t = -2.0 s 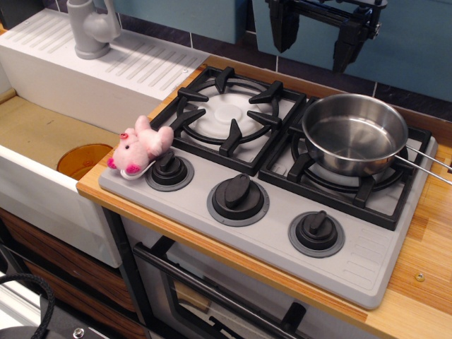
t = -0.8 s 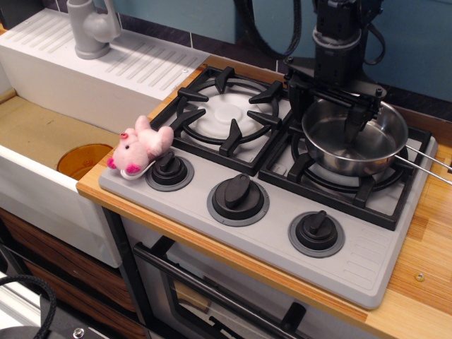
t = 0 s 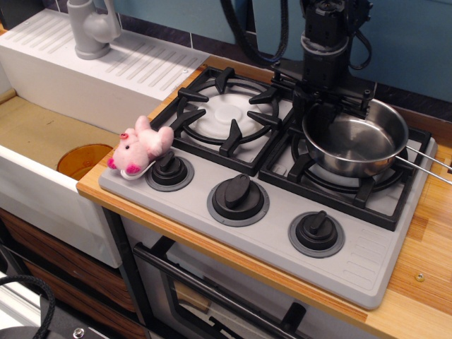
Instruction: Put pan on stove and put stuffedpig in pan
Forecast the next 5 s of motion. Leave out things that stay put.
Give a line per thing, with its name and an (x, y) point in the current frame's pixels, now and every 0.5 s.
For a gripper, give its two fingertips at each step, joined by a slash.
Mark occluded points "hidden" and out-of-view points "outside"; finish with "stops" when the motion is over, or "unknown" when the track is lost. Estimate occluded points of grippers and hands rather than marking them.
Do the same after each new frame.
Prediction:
steel pan: (358, 137) (366, 138) (375, 139) (380, 122) (343, 72) (302, 68) (267, 77) (244, 80) (241, 88) (230, 89) (230, 93)
black robot gripper: (299, 127)/(317, 136) (305, 130)/(319, 137) (314, 125)/(329, 131) (321, 102)/(336, 108) (285, 54)/(298, 61) (246, 51)/(258, 57) (217, 61)/(228, 68) (196, 69)/(205, 77) (196, 74)/(206, 82) (187, 69)/(200, 79) (185, 58)/(211, 75)

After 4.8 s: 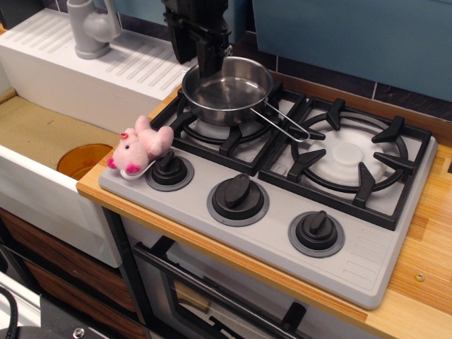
pink stuffed pig: (141, 147) (141, 147) (141, 147) (141, 147) (141, 147) (141, 147) (141, 147) (139, 147) (137, 145) (138, 141) (125, 132)
black robot gripper: (182, 63)/(206, 78) (190, 50)/(219, 70) (193, 42)/(225, 65) (173, 41)/(206, 69) (136, 71)/(170, 104) (112, 107)/(147, 142) (113, 124)/(147, 158) (111, 138)/(144, 170) (111, 149)/(141, 174) (118, 149)/(142, 167) (105, 139)/(126, 157)

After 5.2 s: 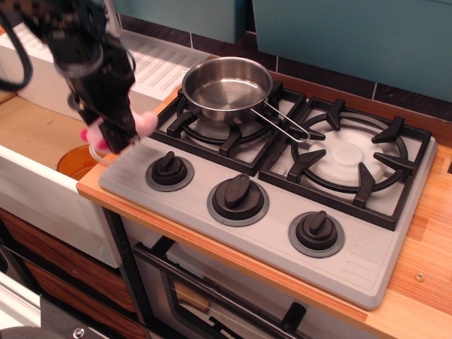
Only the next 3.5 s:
pink stuffed pig: (118, 127) (121, 77) (153, 59) (184, 40) (210, 49) (225, 91) (225, 86) (225, 86)
black robot gripper: (98, 135)/(118, 153) (100, 86)/(121, 103) (131, 67)/(152, 84) (161, 48)/(184, 65) (179, 34)/(206, 56) (179, 32)/(215, 61) (186, 37)/(225, 69) (191, 38)/(229, 69)

